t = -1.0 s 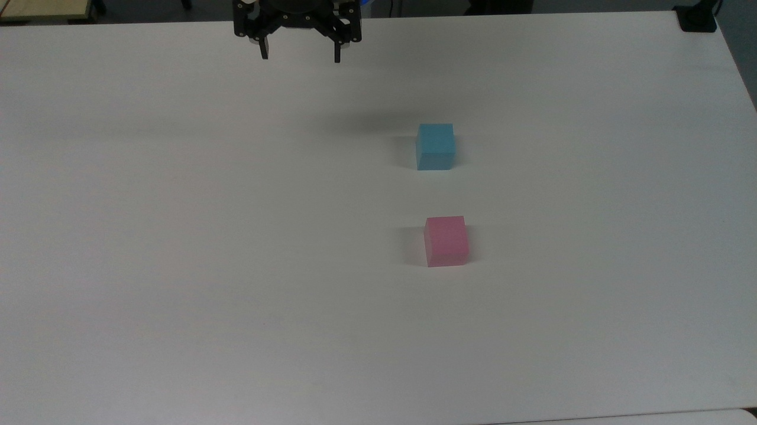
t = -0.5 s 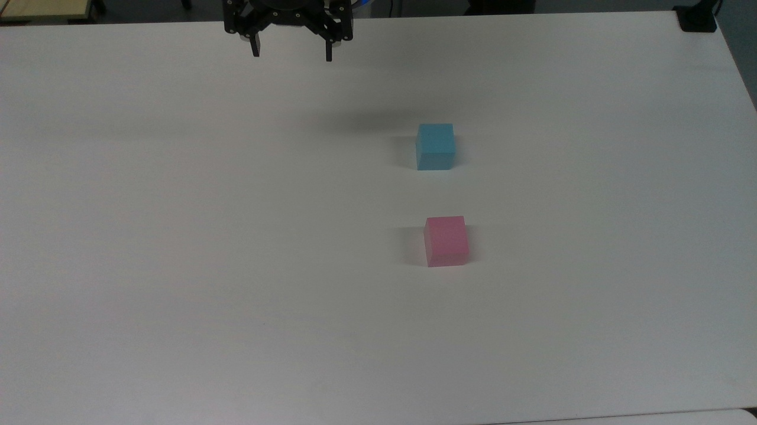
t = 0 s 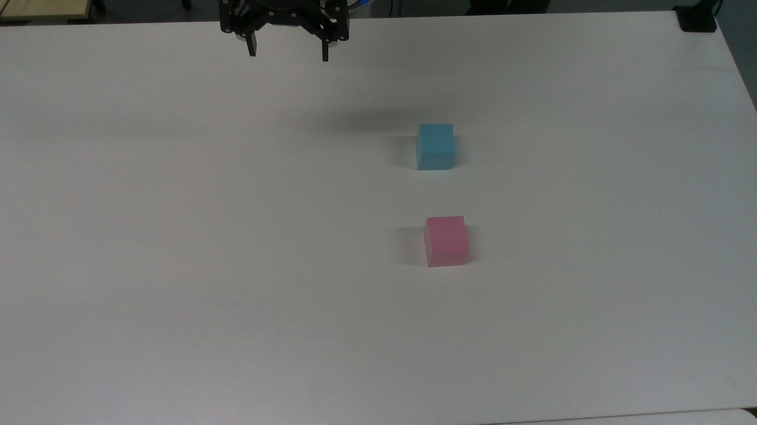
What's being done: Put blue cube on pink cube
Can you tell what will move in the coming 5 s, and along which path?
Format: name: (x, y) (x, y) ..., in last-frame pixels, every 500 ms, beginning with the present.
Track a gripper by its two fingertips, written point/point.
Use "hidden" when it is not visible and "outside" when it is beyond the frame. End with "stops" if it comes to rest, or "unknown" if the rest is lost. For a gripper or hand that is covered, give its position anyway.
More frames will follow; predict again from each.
blue cube: (435, 146) (435, 146) (435, 146) (435, 146) (435, 146) (435, 146) (435, 146) (435, 146) (435, 146) (439, 141) (440, 107)
gripper: (256, 52)/(322, 56) (255, 51)/(321, 56) (255, 51)/(321, 56) (262, 53)/(328, 56) (332, 55)/(396, 54) (375, 76)/(433, 72) (407, 102)/(460, 95) (417, 122)/(466, 116) (413, 142)/(459, 137) (425, 146)/(454, 143) (420, 94)/(453, 91)

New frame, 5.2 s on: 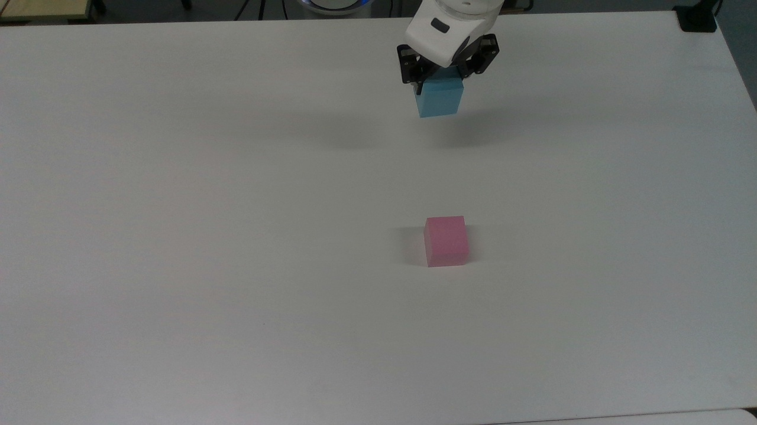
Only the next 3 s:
blue cube: (439, 91) (442, 108) (451, 166) (455, 212) (462, 218) (462, 227) (462, 228)
gripper: (419, 88)/(453, 84) (424, 92)/(458, 88) (430, 168)/(466, 163) (437, 209)/(472, 205) (441, 212)/(476, 208) (440, 227)/(477, 223) (431, 224)/(486, 220)

